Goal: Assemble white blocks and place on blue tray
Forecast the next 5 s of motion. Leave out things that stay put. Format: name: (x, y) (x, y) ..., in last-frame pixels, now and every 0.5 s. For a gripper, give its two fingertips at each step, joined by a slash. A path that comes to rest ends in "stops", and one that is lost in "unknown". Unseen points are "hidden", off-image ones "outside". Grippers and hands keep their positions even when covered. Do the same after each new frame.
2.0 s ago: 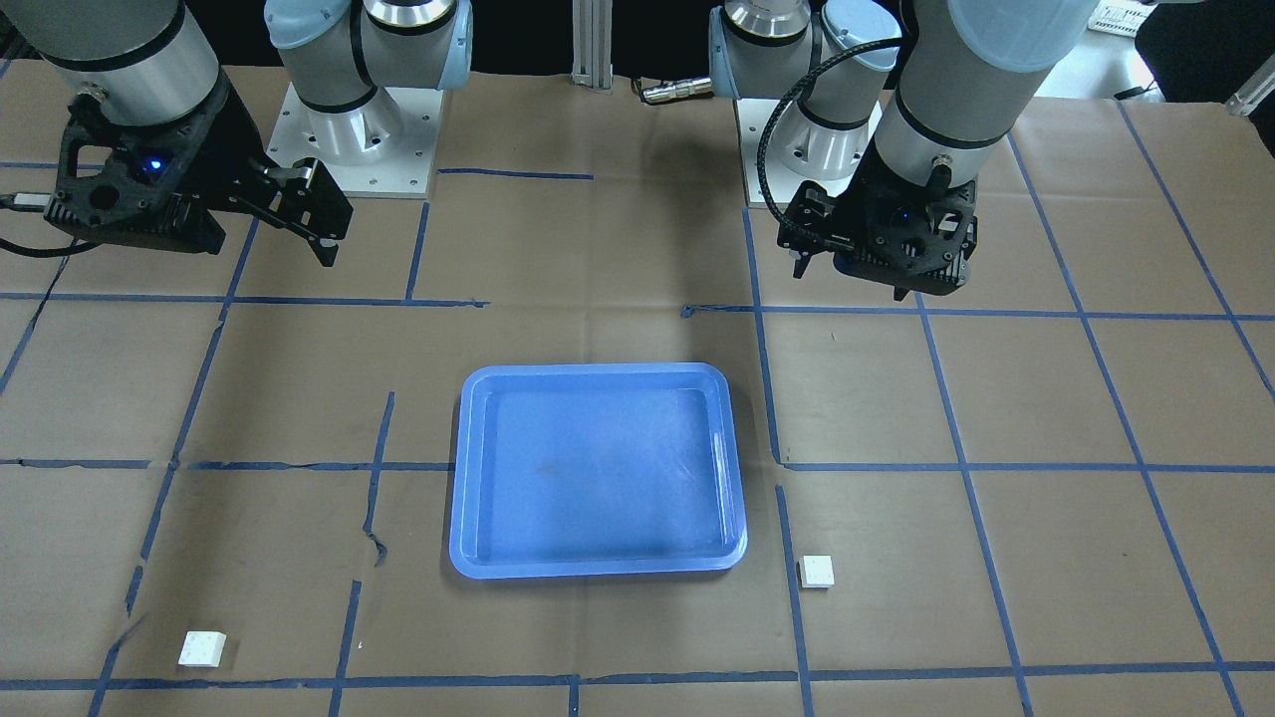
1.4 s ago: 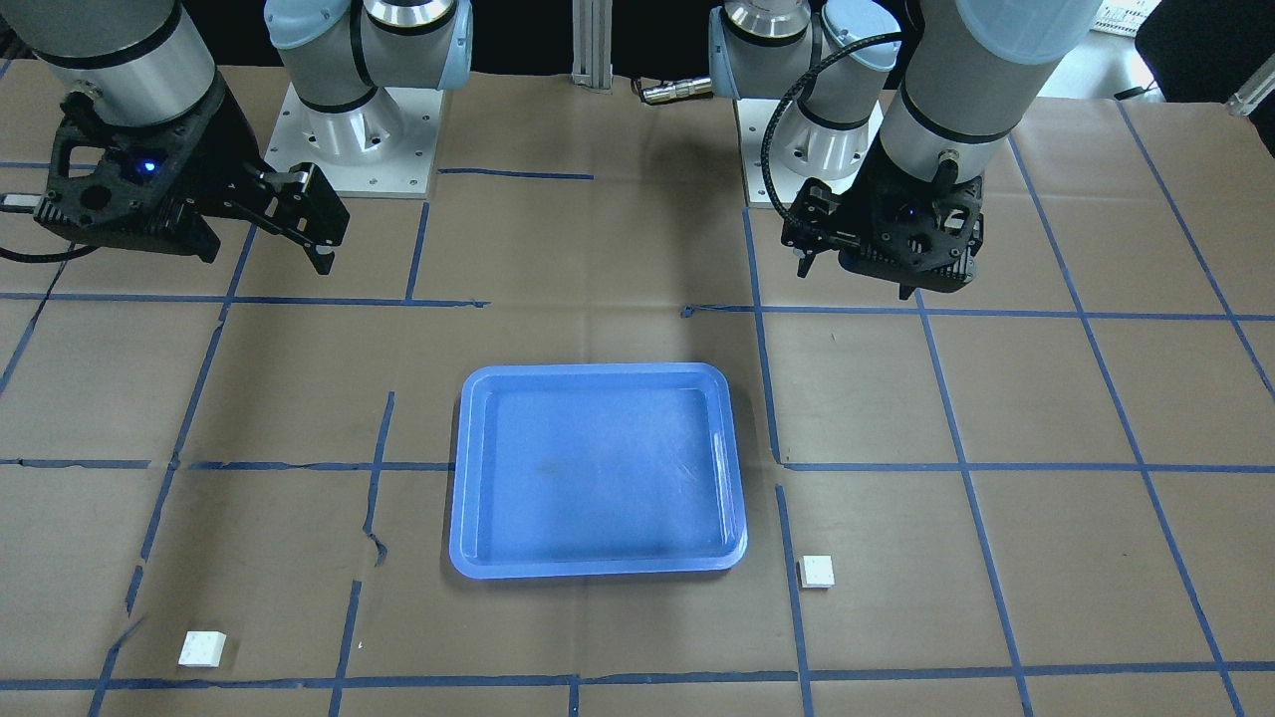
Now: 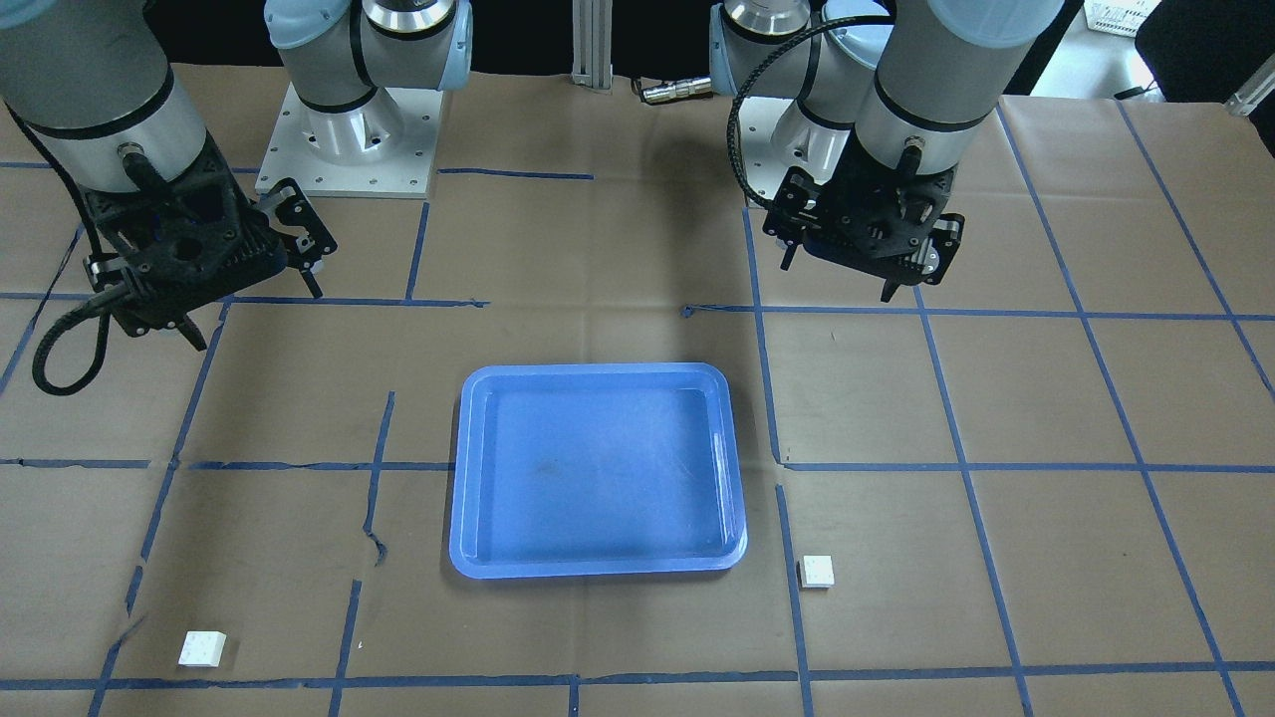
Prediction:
small white block: (815, 572) (815, 572) (815, 572) (815, 572) (815, 572) (815, 572) (815, 572) (820, 572) (830, 574) (839, 575) (789, 540)
robot's left gripper: (866, 304)/(778, 271) (824, 378)/(756, 322) (802, 442)/(753, 374) (793, 506)/(756, 432) (799, 563)/(788, 484) (822, 587)/(819, 508) (832, 614)/(827, 537) (821, 618)/(817, 542) (816, 597)/(814, 562) (824, 573)/(822, 543) (737, 516)/(735, 486)
robot's right gripper: (300, 316)/(199, 375) (207, 371)/(127, 455) (73, 466)/(2, 575) outside (69, 603)/(29, 715) (152, 619)/outside (183, 617)/(156, 711) (205, 611)/(181, 700) (209, 609)/(187, 694) (210, 629)/(197, 678) (207, 638)/(198, 672)

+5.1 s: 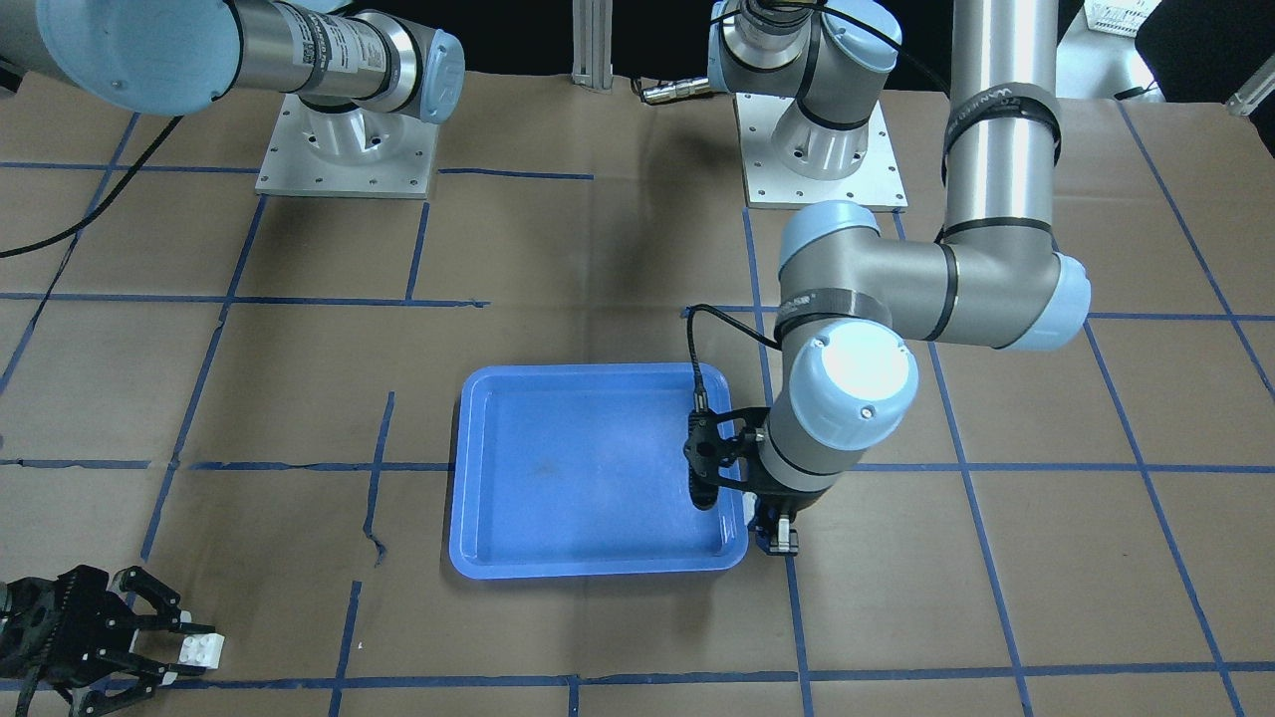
small white block: (201, 649) (178, 646) (207, 606) (257, 555) (283, 524) (322, 502) (395, 502) (468, 502) (533, 499) (569, 486) (578, 480)
small white block: (779, 534) hidden hidden hidden hidden (620, 471) stops
robot's left gripper: (723, 512)/(721, 482) (652, 493)/(650, 465) (625, 494)/(623, 467) (619, 489)/(617, 462) (621, 505)/(615, 437) (629, 495)/(622, 425) (663, 457)/(652, 385) (759, 390)/(733, 315) (845, 327)/(800, 255) (872, 312)/(802, 256) (881, 302)/(800, 261)
robot's right gripper: (204, 638)/(194, 673) (178, 631)/(166, 668) (195, 590)/(184, 628) (276, 526)/(270, 562) (306, 491)/(301, 524) (319, 489)/(315, 521) (370, 496)/(365, 528) (456, 504)/(449, 534) (554, 483)/(549, 513) (583, 474)/(578, 501) (583, 470)/(579, 496)

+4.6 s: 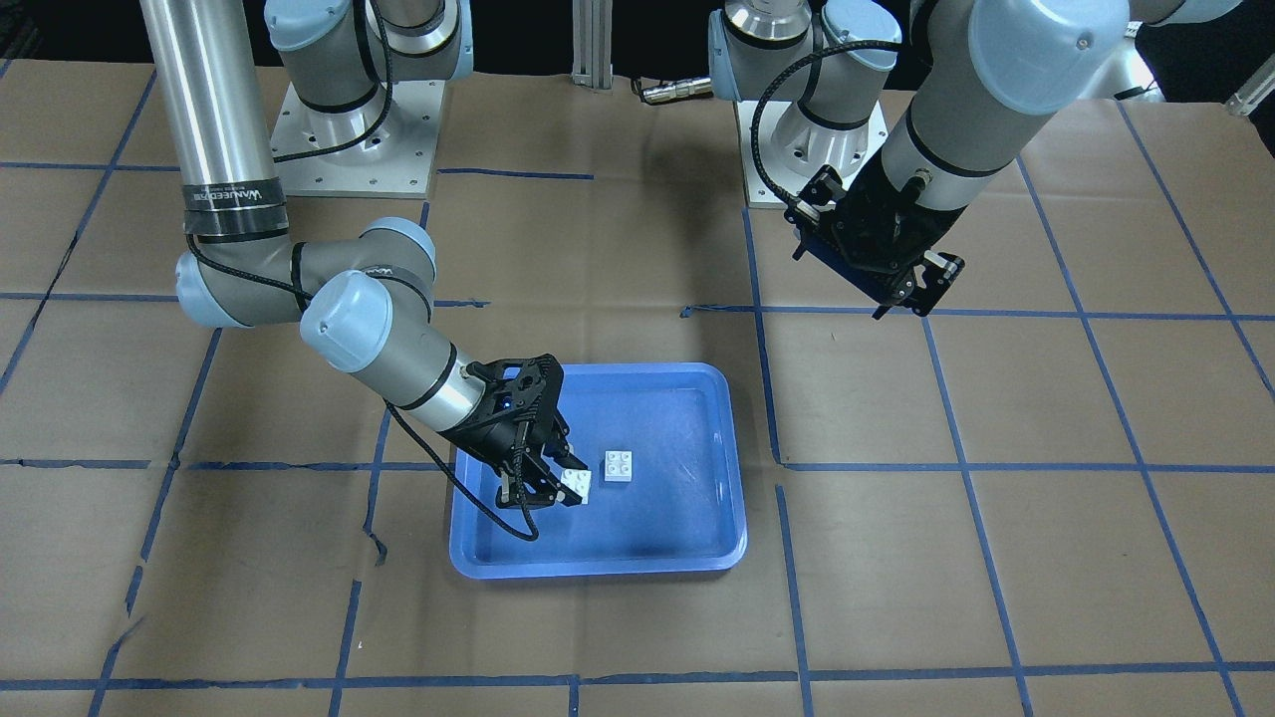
small white block: (574, 484) (578, 479) (583, 474) (586, 470) stops
robot's left gripper: (874, 310)/(802, 256) (883, 299)/(800, 262) (886, 287)/(799, 268) (884, 284)/(798, 266) (890, 285)/(803, 264) (902, 289)/(814, 269) (917, 296)/(827, 278) (923, 298)/(833, 280) (926, 296)/(835, 279) stops
robot's right gripper: (584, 474)/(578, 501) (583, 468)/(579, 493) (589, 460)/(586, 485) (593, 460)/(590, 485) stops

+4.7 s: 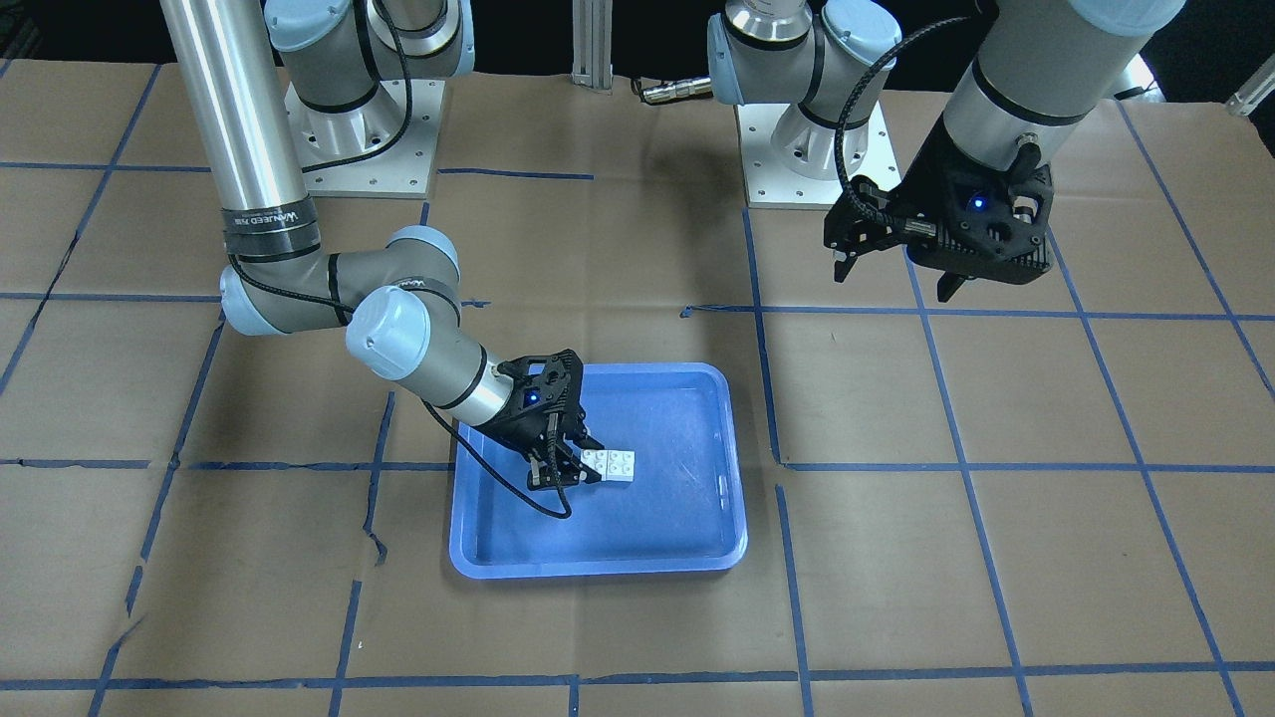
robot's right gripper: (600, 454)/(598, 479) (600, 456)/(598, 480) (600, 453)/(597, 483) (598, 435)/(588, 499) (600, 433)/(585, 500) (574, 406)/(551, 479) (487, 384)/(436, 453) (368, 361)/(278, 400) (322, 307)/(218, 319) (310, 254)/(203, 249) (345, 248)/(242, 234)

